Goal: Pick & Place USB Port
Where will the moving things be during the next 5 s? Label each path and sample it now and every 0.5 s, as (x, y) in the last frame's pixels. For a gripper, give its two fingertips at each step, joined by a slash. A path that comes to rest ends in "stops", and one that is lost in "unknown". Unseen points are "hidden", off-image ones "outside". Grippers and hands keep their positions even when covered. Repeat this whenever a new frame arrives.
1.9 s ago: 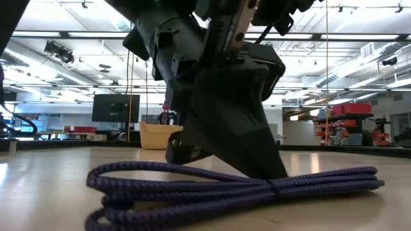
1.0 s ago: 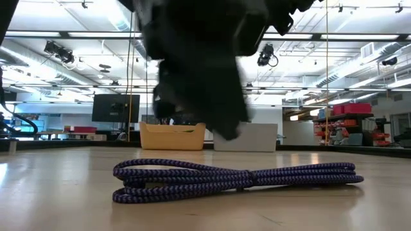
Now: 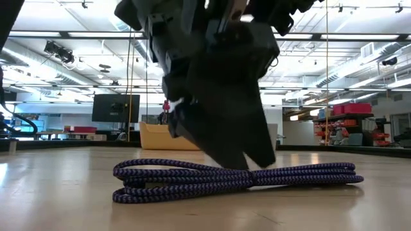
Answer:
purple braided USB cable: (236, 181) (257, 182) (247, 189) (229, 177) (201, 129) (173, 80) (156, 55) (163, 79) (170, 101) (171, 114) (172, 127)
robot's left gripper: (245, 180)/(267, 167) (276, 196)/(293, 180) (254, 214)/(267, 195) (255, 181)/(255, 180) (208, 89)/(208, 89) (177, 28)/(177, 28) (162, 60)/(162, 60) (172, 85)/(172, 85) (175, 100)/(175, 100) (174, 117)/(174, 117) (174, 116)/(175, 118)

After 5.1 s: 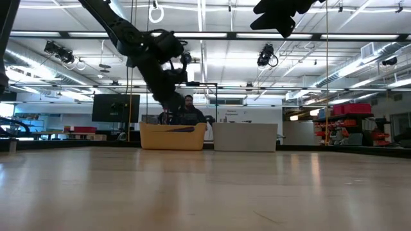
robot's left gripper: (177, 112)/(179, 114) (189, 71)/(190, 71) (160, 54)/(159, 53) (137, 40)/(136, 38) (125, 32)/(123, 30) (117, 60)/(114, 58) (116, 57)/(115, 56) (104, 53)/(103, 52) (105, 64)/(103, 63) (105, 60)/(104, 59) (105, 59)/(104, 58)
robot's right gripper: (256, 13)/(253, 27) (269, 50)/(270, 52) (303, 41)/(302, 48) (326, 29)/(320, 38) (322, 42)/(317, 51) (333, 55)/(322, 65) (334, 65)/(322, 73) (334, 65)/(322, 73) (331, 68)/(320, 75) (321, 47)/(314, 54) (351, 27)/(334, 38)

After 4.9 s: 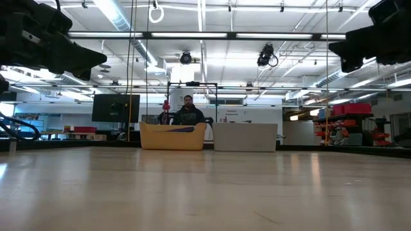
robot's right gripper: (343, 38)/(327, 48) (347, 43)/(330, 51) stops

